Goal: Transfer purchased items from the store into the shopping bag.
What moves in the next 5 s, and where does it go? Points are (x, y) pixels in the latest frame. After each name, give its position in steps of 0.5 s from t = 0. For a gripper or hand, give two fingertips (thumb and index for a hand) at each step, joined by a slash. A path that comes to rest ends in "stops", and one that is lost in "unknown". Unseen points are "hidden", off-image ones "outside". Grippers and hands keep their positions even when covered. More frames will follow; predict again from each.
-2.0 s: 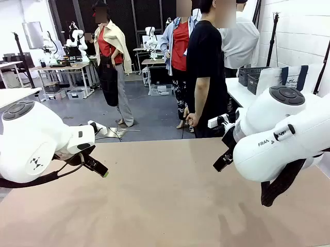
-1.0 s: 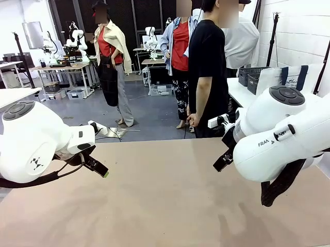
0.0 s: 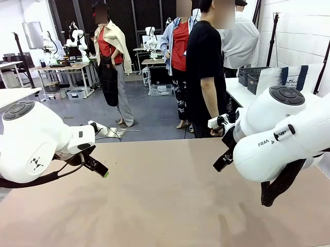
white shopping bag with navy handles: (289, 89) (289, 89) (289, 89) (289, 89) (289, 89) (282, 86) (269, 83) (250, 86) (201, 116) (169, 141) (165, 154)
hand on the left: (221, 132)/(218, 136) (227, 128)/(224, 134) (235, 121)/(233, 127) (245, 110)/(246, 115) (255, 98)/(259, 103) (250, 93)/(254, 98) (235, 93)/(237, 97) (216, 94)/(217, 100) (185, 106)/(185, 114) (161, 117)/(161, 126) (151, 124)/(152, 133)
hand on the right: outside outside outside outside (246, 86)/(245, 92) outside outside outside outside (190, 138)/(191, 155) (182, 137)/(190, 160)

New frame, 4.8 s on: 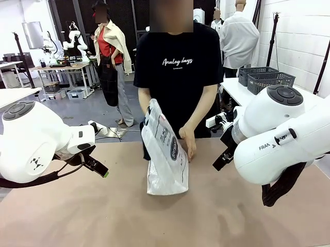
white shopping bag with navy handles: (166, 151) (162, 158) stops
hand on the left: (153, 121)/(154, 130) (147, 127)/(148, 136) (150, 122)/(148, 130) (153, 120)/(150, 129) (153, 120)/(150, 129) (176, 124)/(171, 131) (204, 129)/(197, 135) (230, 121)/(221, 128) (245, 99)/(238, 106) (261, 89)/(256, 95) (273, 91)/(270, 97)
hand on the right: (182, 136)/(190, 160) (181, 137)/(190, 162) (196, 115)/(200, 124) (216, 123)/(218, 131) (211, 123)/(212, 131) (217, 112)/(217, 118) (225, 97)/(223, 103) (239, 83)/(238, 89) (251, 77)/(250, 84) (251, 79)/(250, 85) (250, 83)/(250, 89)

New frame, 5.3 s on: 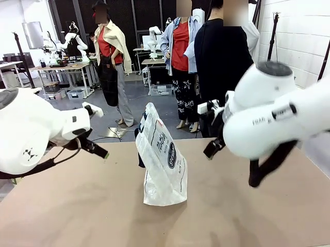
gray perforated plastic basket: hidden (271, 83) (280, 80) (288, 76) (294, 78) (289, 99) (284, 116) (279, 130) (273, 143) (271, 150) (269, 153)
brown spiral notebook: hidden hidden hidden hidden hidden hidden (276, 115) (270, 126) (264, 137) (261, 143) (260, 146)
hand on the left: outside outside outside outside (278, 76)/(284, 78) (264, 89)/(269, 95) (252, 101)/(256, 110) (245, 109)/(246, 121) (237, 117)/(237, 132) (233, 122)/(232, 137) (232, 124)/(231, 139)
hand on the right: outside outside outside outside outside outside (259, 92)/(264, 99) (256, 102)/(261, 109) (252, 111)/(257, 119) (252, 113)/(258, 121) (255, 110)/(262, 117)
robot's left gripper: (106, 158)/(90, 148) (112, 133)/(95, 122) (111, 134)/(94, 122) (110, 133)/(93, 123) (115, 121)/(98, 115) (122, 119)/(104, 114) (135, 117)/(116, 116) (139, 123)/(121, 123) (141, 126)/(122, 126) (142, 129)/(124, 129) (140, 130)/(122, 130)
robot's right gripper: (225, 146)/(208, 158) (221, 118)/(201, 125) (220, 114)/(200, 121) (215, 110)/(195, 115) (197, 100)/(178, 102) (188, 101)/(169, 102) (175, 105)/(156, 103) (169, 107)/(151, 106) (166, 112)/(148, 110) (164, 116)/(145, 115) (170, 120)/(150, 119)

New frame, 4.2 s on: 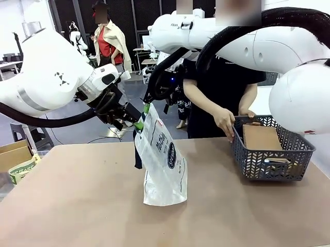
white shopping bag with navy handles: (162, 158) (162, 159) (163, 159) (162, 158) (161, 158) (161, 159) (161, 159) (161, 159) (159, 155) (157, 150) (156, 145)
gray perforated plastic basket: (271, 148) (270, 151) (269, 154) stops
brown spiral notebook: (262, 142) (261, 144) (260, 147) (259, 150) (266, 149) (264, 117) (242, 105) (216, 99) (208, 99) (205, 100) (202, 101)
white marker with blue cap: (276, 162) (275, 165) (273, 169) (272, 171) (272, 171) (272, 171) (272, 171) (272, 171) hidden hidden hidden
hand on the left: (234, 120)/(233, 136) (233, 123)/(232, 138) (232, 125)/(230, 140) (230, 127)/(229, 141) (230, 127)/(229, 141) (232, 125)/(228, 135) (227, 118)/(223, 126) (219, 111)/(219, 116) (212, 108)/(214, 113) (207, 106)/(209, 112) (202, 105)/(205, 111)
hand on the right: (251, 115)/(256, 123) (254, 112)/(260, 120) (256, 109)/(264, 116) (252, 118)/(261, 123) (245, 132)/(255, 137) (255, 101)/(264, 99) (256, 93)/(262, 94) (255, 94)/(256, 100) (255, 114)/(256, 121) (254, 139)/(258, 145) (254, 157)/(259, 163)
robot's left gripper: (141, 128)/(123, 128) (141, 129)/(123, 129) (140, 131)/(122, 132) (138, 129)/(120, 127) (139, 128)/(120, 126) (140, 128)/(122, 125) (140, 129)/(125, 127) (141, 130)/(135, 130) (126, 127)/(126, 127) (105, 124)/(105, 124) (117, 126)/(117, 126)
robot's right gripper: (165, 114)/(146, 113) (166, 117)/(147, 116) (172, 121)/(151, 120) (171, 117)/(151, 117) (166, 112)/(146, 113) (167, 119)/(148, 120) (166, 121)/(149, 122) (162, 121)/(156, 122) (173, 120)/(172, 121) (191, 119)/(190, 120) (202, 118)/(202, 118)

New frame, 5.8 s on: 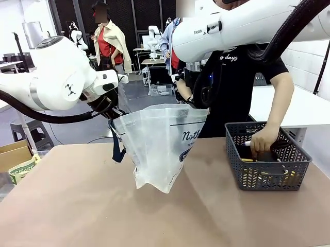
white shopping bag with navy handles: (159, 144) (159, 144) (159, 144) (160, 144) (161, 145) (164, 146) (165, 147) (165, 147) (166, 149) stops
brown spiral notebook: hidden hidden hidden hidden (152, 74) (156, 86) (159, 102) (168, 127) (168, 154) stops
black scissors: (272, 146) (265, 144) (275, 127) hidden hidden hidden hidden hidden hidden hidden (152, 104)
white marker with blue cap: (256, 143) (252, 145) (254, 129) hidden hidden hidden hidden hidden hidden hidden (159, 107)
hand on the left: (199, 102)/(202, 109) (199, 102)/(202, 109) (195, 100)/(198, 107) (167, 80)/(174, 83) (145, 64)/(151, 66) (148, 68)/(139, 76) (150, 85)/(140, 93) (152, 113)/(144, 116) (156, 119)/(149, 122) (146, 105)/(140, 113) (153, 99)/(148, 109)
hand on the right: (253, 149)/(256, 156) (242, 150)/(248, 156) (252, 127)/(255, 137) (230, 115)/(232, 123) (210, 104)/(212, 110) (204, 100)/(206, 107) (204, 100)/(206, 107) (204, 100)/(206, 107) (202, 98)/(204, 105) (172, 95)/(175, 105) (168, 100)/(171, 112)
robot's left gripper: (122, 125)/(122, 125) (122, 125)/(122, 125) (122, 125)/(122, 125) (122, 125)/(122, 125) (128, 126)/(127, 126) (131, 128)/(130, 128) (130, 131)/(130, 131) (129, 133)/(129, 132) stops

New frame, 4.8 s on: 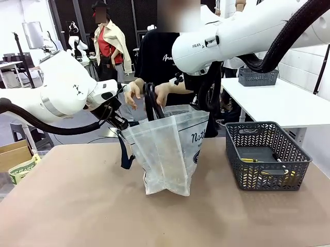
yellow and black utility knife: (249, 161) (249, 161) (249, 161) (249, 161) (251, 163) (253, 157) (259, 153) (263, 152) (241, 97) (211, 94) (186, 95)
small red and clear package: hidden hidden hidden hidden hidden hidden hidden hidden hidden (165, 86) (156, 112)
hand on the left: (139, 97)/(135, 108) (173, 101)/(168, 109) (206, 105)/(201, 111) (236, 117)/(230, 120) (250, 160)/(245, 162) (257, 155)/(257, 161) (259, 158)/(257, 164) (261, 148)/(260, 156) (228, 112)/(229, 120) (164, 79)/(162, 90) (151, 110)/(145, 118)
hand on the right: (154, 93)/(157, 104) (189, 112)/(192, 123) (224, 131)/(228, 142) (253, 149)/(257, 158) (258, 159)/(266, 163) (259, 156)/(266, 162) (257, 153)/(264, 161) (256, 139)/(262, 147) (248, 108)/(250, 116) (211, 93)/(213, 101) (189, 94)/(189, 102)

